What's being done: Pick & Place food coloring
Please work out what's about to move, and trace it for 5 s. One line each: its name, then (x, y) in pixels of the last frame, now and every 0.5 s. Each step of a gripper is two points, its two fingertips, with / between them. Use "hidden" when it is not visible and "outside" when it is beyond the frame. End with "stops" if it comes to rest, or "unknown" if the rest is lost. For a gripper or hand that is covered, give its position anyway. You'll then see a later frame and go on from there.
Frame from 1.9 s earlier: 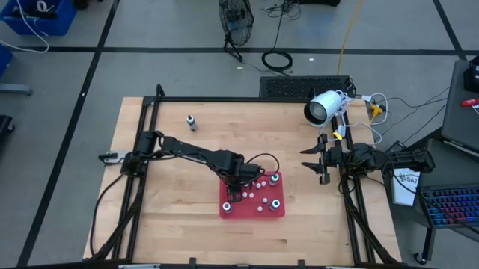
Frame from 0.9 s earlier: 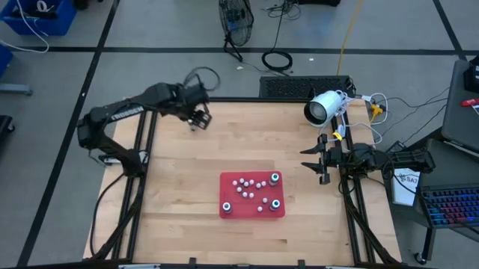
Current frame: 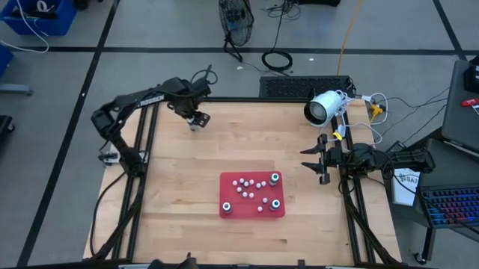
robot's left gripper: (187, 118)/(196, 123) (187, 118)/(195, 124) (183, 124)/(192, 130) (184, 123)/(193, 129) (187, 123)/(192, 127) (197, 134)/(201, 139) (221, 165)/(224, 172) (227, 174)/(229, 181) (225, 173)/(227, 180) (223, 174)/(225, 180) (226, 175)/(229, 182)

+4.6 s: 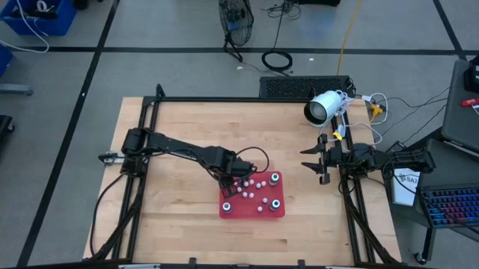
robot's left gripper: (223, 174)/(226, 181) (227, 175)/(230, 182) (223, 163)/(227, 181) (195, 114)/(202, 133) (178, 121)/(181, 138) (173, 130)/(175, 146) (183, 139)/(185, 154) (187, 145)/(188, 161) stops

